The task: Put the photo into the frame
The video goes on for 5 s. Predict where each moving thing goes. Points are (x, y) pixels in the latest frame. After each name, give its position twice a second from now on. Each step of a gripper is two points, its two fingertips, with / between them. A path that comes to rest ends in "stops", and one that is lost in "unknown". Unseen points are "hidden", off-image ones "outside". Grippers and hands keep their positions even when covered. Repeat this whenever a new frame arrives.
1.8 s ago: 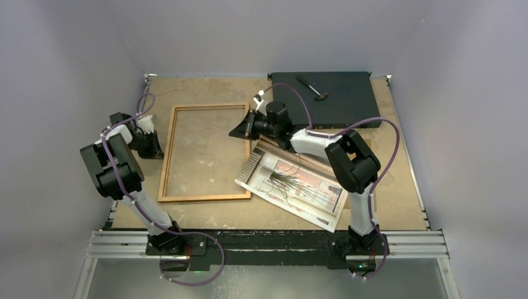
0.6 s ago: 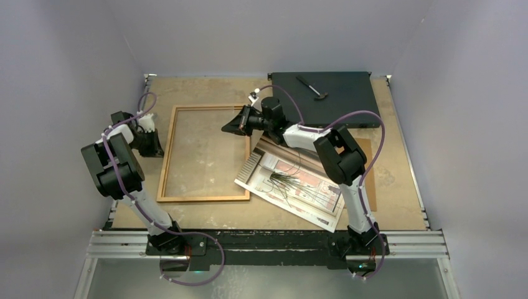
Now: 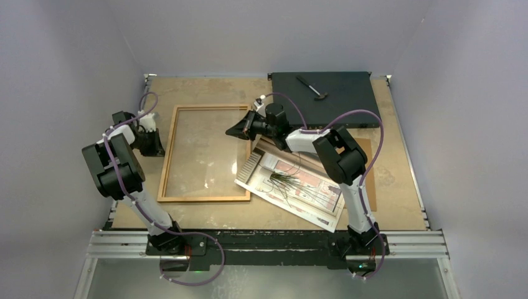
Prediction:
robot's right gripper: (226, 133)/(226, 133) (231, 142)/(231, 142) (231, 141)/(231, 141) (232, 143)/(232, 143) (231, 144)/(231, 144) (234, 152)/(234, 152) (232, 148)/(232, 148) (227, 130)/(227, 130) (229, 129)/(229, 129) (228, 121)/(228, 121) (228, 122)/(228, 122)

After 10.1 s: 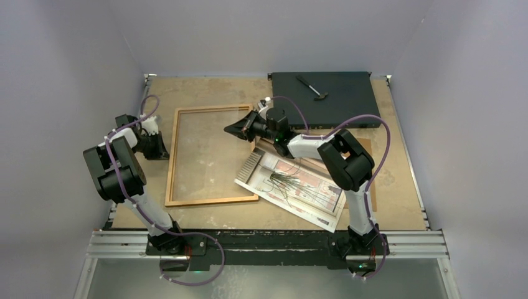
robot's left gripper: (170, 157)/(171, 157) (170, 157)/(171, 157) (171, 158)/(171, 158) (170, 158)/(171, 158) (161, 158)/(167, 156) (160, 158)/(165, 156) (159, 159)/(164, 157) (160, 158)/(164, 157) (163, 159)/(166, 157) stops
robot's right gripper: (225, 130)/(225, 130) (227, 135)/(227, 135) (228, 141)/(228, 141) (232, 148)/(232, 148) (229, 141)/(229, 141) (225, 129)/(225, 129) (224, 122)/(224, 122) (225, 132)/(225, 132) (223, 127)/(223, 127) (223, 127)/(223, 127) (226, 131)/(226, 131)

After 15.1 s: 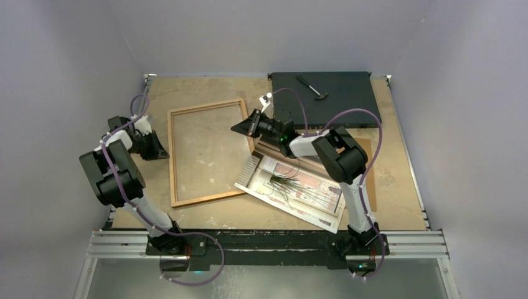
robot's right gripper: (231, 128)/(231, 128) (231, 123)/(231, 123) (229, 129)/(229, 129) (229, 129)/(229, 129) (228, 127)/(228, 127) (222, 125)/(222, 125) (222, 126)/(222, 126) (206, 115)/(206, 115) (218, 129)/(218, 129) (232, 136)/(232, 136) (236, 137)/(236, 137)

